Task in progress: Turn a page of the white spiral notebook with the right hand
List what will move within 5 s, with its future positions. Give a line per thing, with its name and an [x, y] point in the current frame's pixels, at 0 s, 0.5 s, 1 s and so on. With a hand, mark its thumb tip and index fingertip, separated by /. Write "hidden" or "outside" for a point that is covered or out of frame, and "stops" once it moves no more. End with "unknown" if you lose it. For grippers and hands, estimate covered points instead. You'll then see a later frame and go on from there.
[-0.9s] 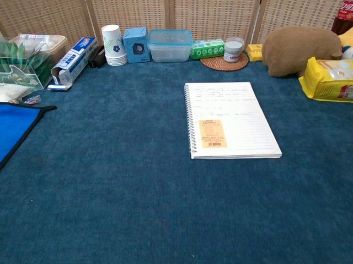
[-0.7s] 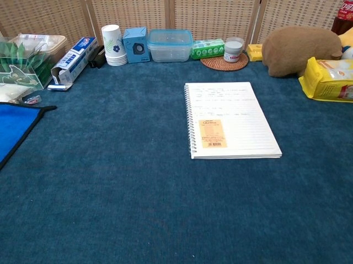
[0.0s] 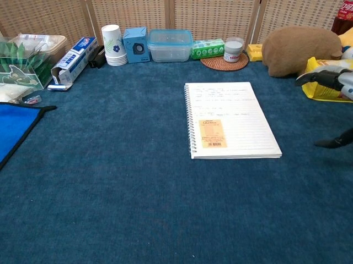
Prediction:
white spiral notebook: [229, 121] [229, 121] [229, 121] [223, 120] [210, 113] [202, 107] [202, 104] [194, 99] [183, 95] [170, 98] [171, 103]
five-fingered robot hand: [315, 144]/[296, 84] [299, 154]/[279, 100] [288, 155]/[269, 104] [273, 152]/[253, 100] [248, 135]/[231, 80] [226, 116]/[212, 58] [204, 90]/[195, 30] [168, 66]/[160, 3] [142, 68]/[134, 6] [139, 83]/[130, 24] [190, 83]/[178, 22]

